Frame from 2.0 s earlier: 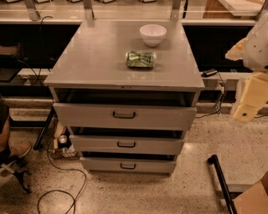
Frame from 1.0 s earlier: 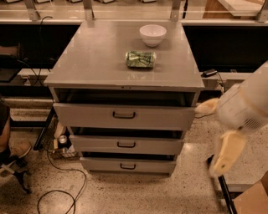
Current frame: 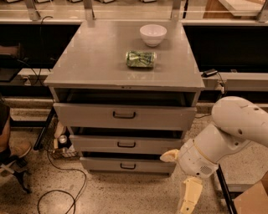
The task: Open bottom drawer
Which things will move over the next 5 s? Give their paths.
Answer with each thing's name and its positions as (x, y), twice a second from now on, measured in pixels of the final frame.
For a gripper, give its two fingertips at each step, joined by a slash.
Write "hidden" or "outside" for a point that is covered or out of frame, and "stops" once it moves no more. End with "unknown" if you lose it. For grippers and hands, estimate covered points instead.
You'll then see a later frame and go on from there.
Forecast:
robot gripper with yellow fingers: (160, 158)/(181, 212) (155, 162)/(173, 212) (152, 165)/(164, 211) (149, 168)/(154, 208) (148, 167)/(151, 205) (150, 164)/(151, 200) (155, 158)/(155, 190) (155, 159)/(156, 191) (157, 160)/(158, 194) (154, 161)/(159, 196) (153, 162)/(158, 196)

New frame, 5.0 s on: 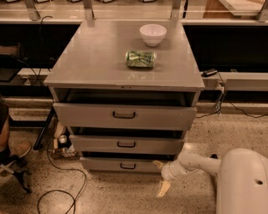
grey bottom drawer with black handle: (128, 162) (128, 162) (128, 162) (128, 162) (128, 162) (128, 162) (128, 163) (127, 165) (127, 167) stops
robot gripper with yellow fingers: (153, 162)/(158, 196) (151, 160)/(157, 195) (151, 156)/(157, 191) (151, 154)/(157, 187) (151, 155)/(156, 182) (152, 157)/(154, 178) (153, 158)/(153, 174) (153, 162)/(154, 174) (154, 166)/(155, 177) stops

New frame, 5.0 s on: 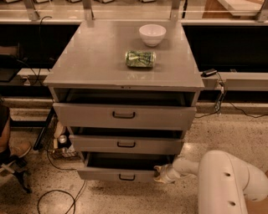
robot gripper with yellow fingers: (154, 167)/(154, 179) (154, 169)/(155, 181) (154, 171)/(155, 182) (154, 171)/(155, 182) (154, 171)/(155, 182) (154, 170)/(155, 186) (155, 169)/(158, 199) (153, 167)/(157, 201) (151, 167)/(155, 200) (149, 169)/(153, 197) (149, 173)/(150, 189)

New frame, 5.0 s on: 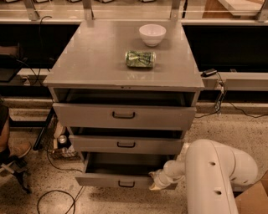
grey bottom drawer with black handle: (126, 171) (127, 173) (127, 173) (126, 175) (127, 176) (126, 179) stops
robot gripper with yellow fingers: (149, 173)/(150, 189) (149, 177)/(150, 190) (150, 178)/(151, 190) (152, 181)/(153, 193) (153, 184)/(154, 196) (154, 189)/(155, 201) (155, 191)/(156, 204) (155, 191)/(155, 203) (155, 191)/(155, 206) (157, 188)/(160, 212) (163, 182)/(170, 212)

